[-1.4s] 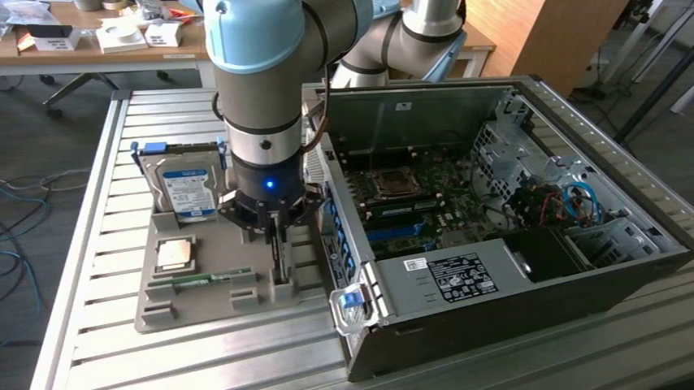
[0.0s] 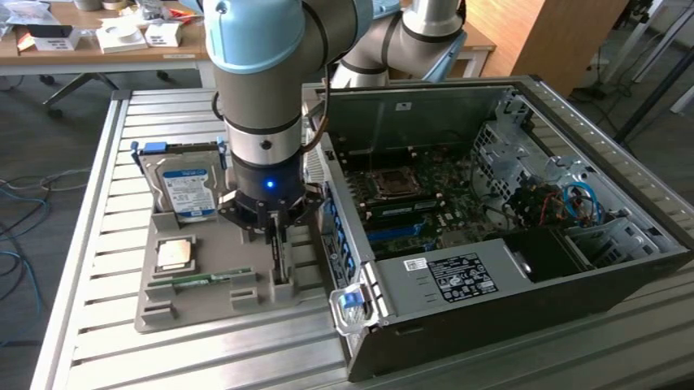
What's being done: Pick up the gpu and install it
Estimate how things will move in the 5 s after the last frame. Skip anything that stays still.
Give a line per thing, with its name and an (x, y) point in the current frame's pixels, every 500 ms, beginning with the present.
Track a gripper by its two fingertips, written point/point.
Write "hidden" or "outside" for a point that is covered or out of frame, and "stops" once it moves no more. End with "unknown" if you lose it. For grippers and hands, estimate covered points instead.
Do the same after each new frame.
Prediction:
slim black graphics card: (276, 245) (276, 245) (276, 245) (276, 243) (276, 241) (276, 233) (275, 224) (275, 214) (274, 204) (274, 191) (273, 178)
gripper: (284, 236)/(273, 237) (285, 236)/(273, 237) (284, 236)/(273, 237) (284, 235)/(273, 237) (284, 231)/(273, 232) (284, 224)/(272, 226) (283, 216)/(271, 217) (282, 205)/(270, 207) (282, 194)/(269, 195) (281, 182)/(268, 183) (280, 168)/(266, 170)

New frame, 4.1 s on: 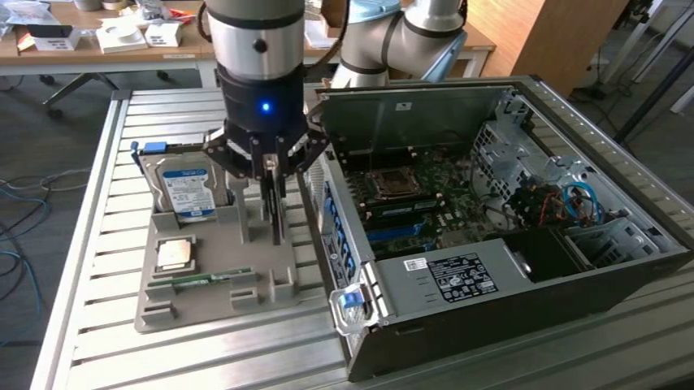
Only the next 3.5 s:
slim black graphics card: (274, 202) (274, 189) (273, 176) (273, 163) (271, 149) (271, 143) (278, 140) (288, 139)
gripper: (282, 191)/(269, 193) (281, 179)/(267, 180) (280, 166)/(266, 167) (279, 151)/(264, 153) (278, 138)/(263, 139) (278, 130)/(262, 132) (281, 130)/(265, 131) (297, 128)/(281, 130)

